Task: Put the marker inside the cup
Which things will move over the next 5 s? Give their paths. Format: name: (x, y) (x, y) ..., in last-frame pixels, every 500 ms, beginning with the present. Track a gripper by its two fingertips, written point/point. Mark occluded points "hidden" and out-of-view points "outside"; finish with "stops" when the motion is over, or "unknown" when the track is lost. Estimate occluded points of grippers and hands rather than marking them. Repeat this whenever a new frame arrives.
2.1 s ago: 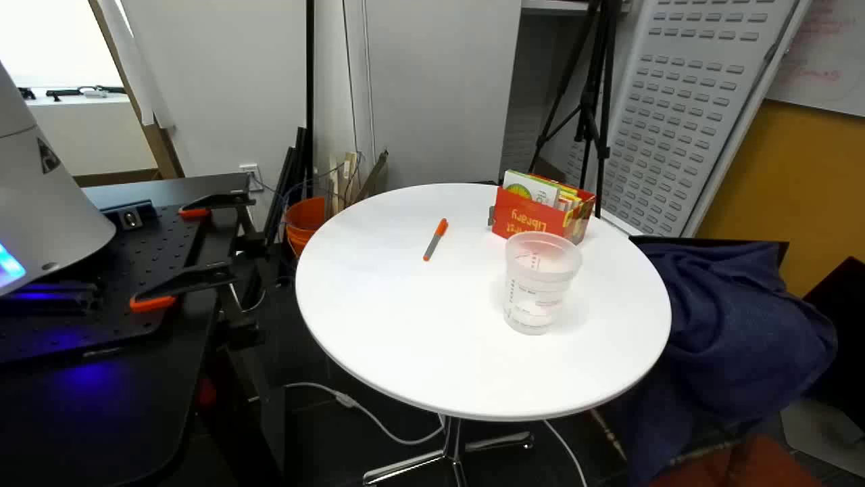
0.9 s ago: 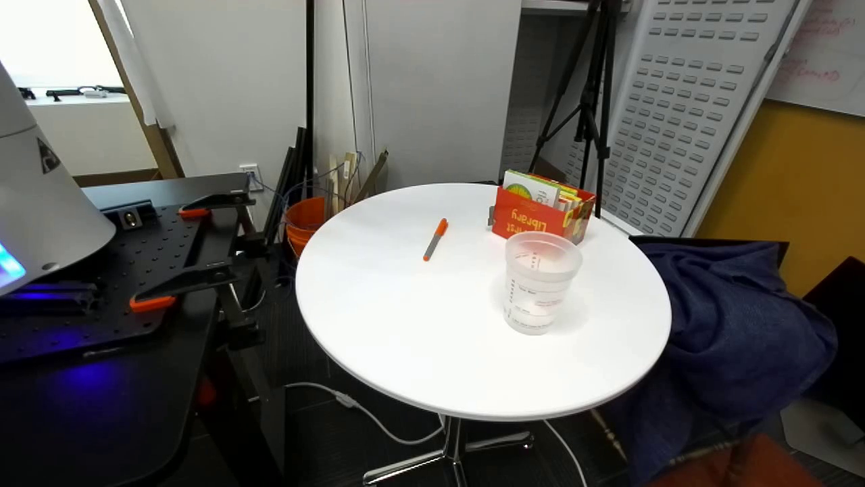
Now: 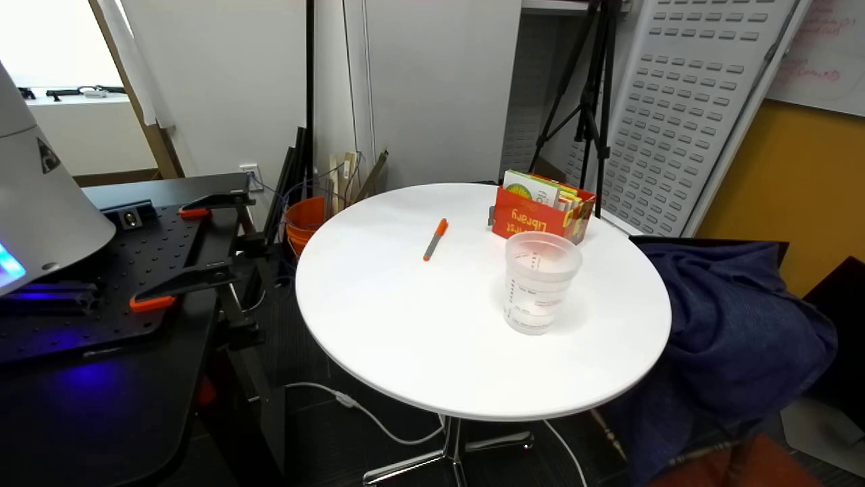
gripper: outside outside (413, 13)/(371, 24) (412, 19)/(370, 29) (413, 48)/(369, 53) (423, 95)/(372, 95) (454, 131)/(402, 131) (461, 162)/(411, 157) (461, 192)/(414, 182) (461, 196)/(414, 186) (460, 211)/(413, 202)

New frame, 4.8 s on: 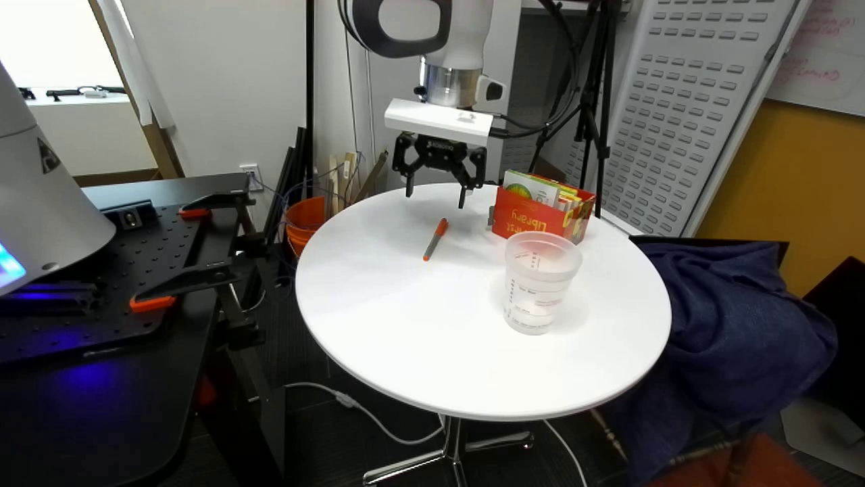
orange and gray marker: (435, 239) (435, 239) (435, 239) (435, 239) (435, 239) (441, 240) (446, 241) (446, 238) (447, 225) (447, 209) (451, 189)
gripper: (460, 205)/(412, 196) (464, 219)/(417, 211) (467, 229)/(422, 221) (472, 234)/(427, 225) (469, 236)/(426, 227) (462, 235)/(441, 231) (456, 231)/(448, 230) (458, 229)/(450, 228) (464, 217)/(456, 215) (471, 198)/(463, 196) (476, 178)/(468, 177)

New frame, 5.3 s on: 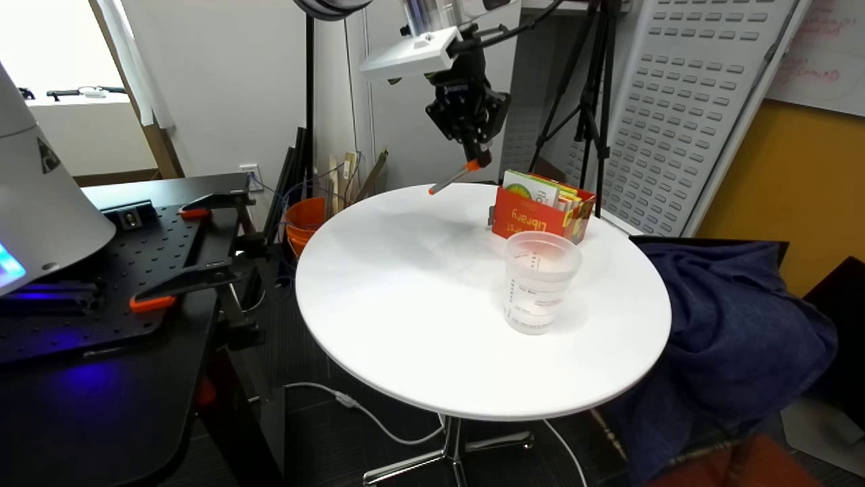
orange and gray marker: (456, 176) (470, 167) (494, 170) (526, 172) (565, 149) (605, 127) (606, 168) (605, 220) (615, 217) (609, 212) (604, 190)
gripper: (485, 164)/(477, 164) (505, 155)/(495, 156) (532, 160)/(520, 163) (574, 148)/(559, 153) (640, 98)/(623, 105) (649, 85)/(635, 90) (628, 143)/(616, 145) (626, 202)/(614, 202) (636, 191)/(624, 191) (630, 191)/(618, 191) (627, 162)/(615, 163)

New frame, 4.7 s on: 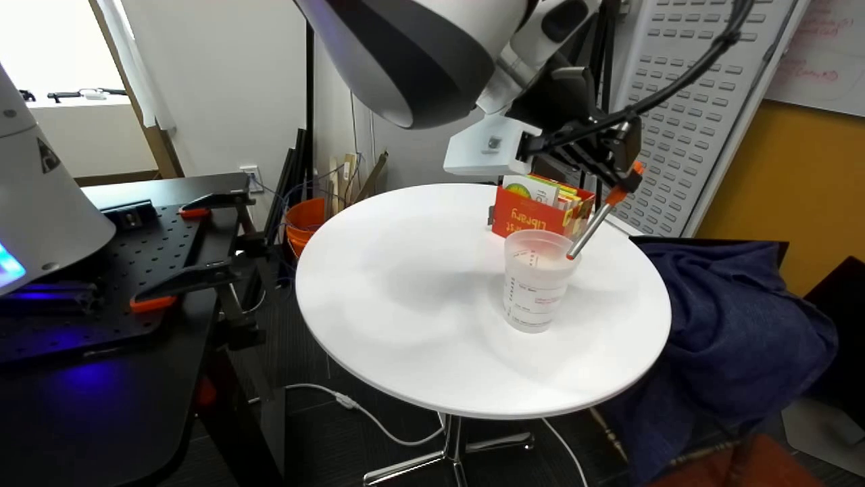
orange and gray marker: (605, 211) (599, 188) (576, 202) (561, 224) (547, 275) stops
gripper: (627, 187)/(615, 186) (620, 159)/(609, 160) (593, 176)/(582, 176) (586, 181)/(572, 181) (597, 182)/(550, 184) (598, 182)/(539, 183) (590, 174)/(532, 177) (591, 152)/(534, 163) (585, 122)/(529, 145) (578, 100)/(524, 134) (586, 93)/(530, 135)

